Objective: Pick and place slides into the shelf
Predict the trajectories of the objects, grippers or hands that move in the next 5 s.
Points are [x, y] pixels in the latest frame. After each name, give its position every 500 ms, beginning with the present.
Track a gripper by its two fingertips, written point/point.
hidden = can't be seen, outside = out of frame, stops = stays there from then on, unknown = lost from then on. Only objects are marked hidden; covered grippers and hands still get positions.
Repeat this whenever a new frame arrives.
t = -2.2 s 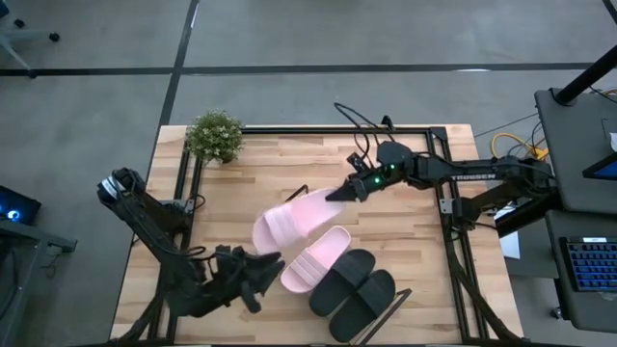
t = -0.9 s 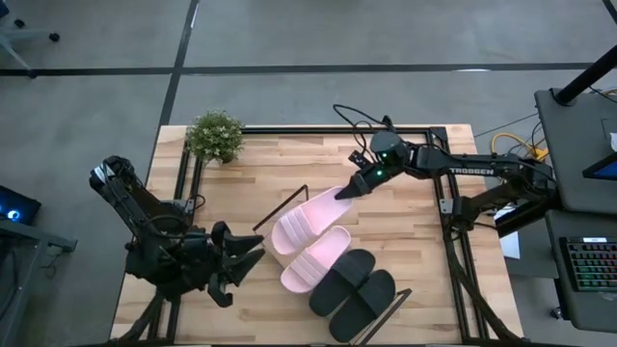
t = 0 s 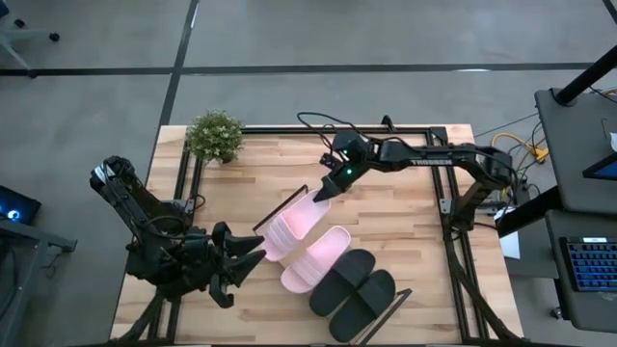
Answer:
pink slide sandal: [295, 225] [298, 230] [298, 233] [296, 235] [293, 238] stops
robot's right gripper: [315, 201]/[316, 201] [319, 206]/[320, 206] [317, 210]/[318, 210] [317, 210]/[318, 209] [311, 215]/[312, 215] [312, 217]/[313, 217] [312, 219]/[314, 218] [313, 218]/[316, 217] [314, 219]/[318, 217] [313, 221]/[319, 218] [317, 223]/[323, 220]

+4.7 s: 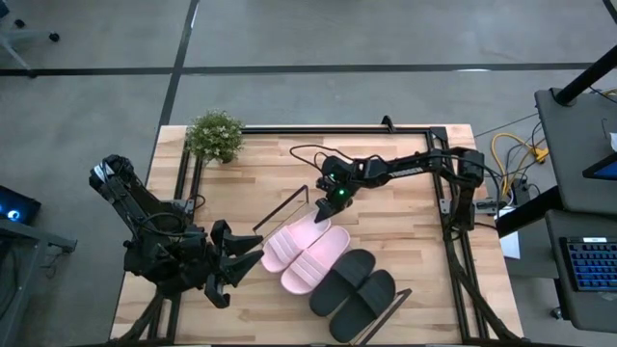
robot's left gripper: [262, 237]/[262, 249] [262, 237]/[262, 249] [262, 237]/[262, 249] [262, 237]/[262, 249] [262, 237]/[262, 249] [262, 237]/[263, 249] [254, 220]/[258, 230] [225, 184]/[227, 191] [214, 171]/[216, 177] [210, 173]/[210, 174] [217, 196]/[217, 196]
robot's right gripper: [316, 223]/[321, 220] [316, 222]/[323, 219] [318, 219]/[326, 215] [322, 216]/[331, 212] [325, 216]/[333, 211] [329, 196]/[337, 192] [338, 169]/[345, 167] [353, 153]/[358, 151] [374, 139]/[376, 137] [390, 138]/[390, 138] [387, 147]/[387, 147]

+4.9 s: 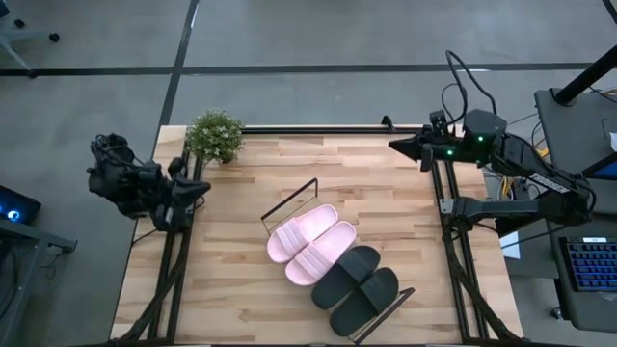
robot's left gripper: [216, 195]/[216, 195] [250, 216]/[250, 216] [284, 182]/[284, 182] [261, 172]/[261, 172] [249, 172]/[249, 172] [244, 178]/[244, 178] [243, 183]/[243, 183] [241, 189]/[241, 189] stops
robot's right gripper: [389, 145]/[389, 145] [381, 149]/[381, 149] [381, 151]/[381, 151] [379, 157]/[379, 157] [382, 166]/[382, 166] [389, 168]/[389, 168] [395, 175]/[395, 175] [394, 179]/[394, 179] [397, 179]/[397, 179] [397, 179]/[397, 179] [390, 189]/[390, 189]

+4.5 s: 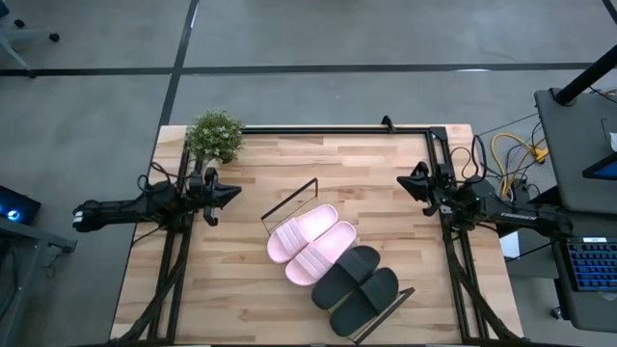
robot's right gripper: [397, 179]/[397, 179] [390, 189]/[390, 189] stops

